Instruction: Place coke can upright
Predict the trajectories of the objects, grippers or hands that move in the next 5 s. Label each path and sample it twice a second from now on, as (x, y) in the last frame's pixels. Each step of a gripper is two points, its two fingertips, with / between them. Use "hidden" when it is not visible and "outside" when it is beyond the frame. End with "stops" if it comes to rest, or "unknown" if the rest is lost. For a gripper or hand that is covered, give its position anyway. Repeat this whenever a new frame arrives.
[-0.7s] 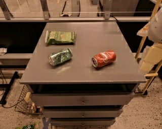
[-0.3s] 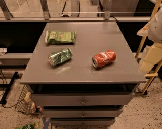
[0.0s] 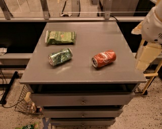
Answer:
red coke can: (104, 59) (104, 59) (104, 59) (104, 59) (104, 59) (105, 59) (107, 58) (114, 54) (120, 46) (116, 38) (113, 41)
robot gripper: (138, 72)/(132, 33) (131, 67)/(115, 34) (126, 67)/(106, 39) (122, 71)/(101, 46) (117, 74)/(97, 51) (112, 74)/(97, 54) (108, 68)/(98, 52) (112, 63)/(105, 47) (116, 53)/(111, 40) (111, 45)/(108, 32) (107, 47)/(107, 34)

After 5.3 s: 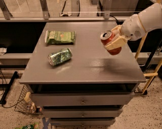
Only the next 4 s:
red coke can: (111, 43) (108, 44) (109, 45) (109, 47) (109, 49) (109, 51) (108, 51) (106, 52) (106, 52)
robot gripper: (105, 48)/(106, 35) (102, 48)/(105, 35) (103, 48)/(107, 36) (103, 49)/(107, 39) (103, 51)/(107, 41) (102, 53)/(107, 43) (101, 53)/(107, 43) (102, 57)/(109, 41) (109, 61)/(117, 35)

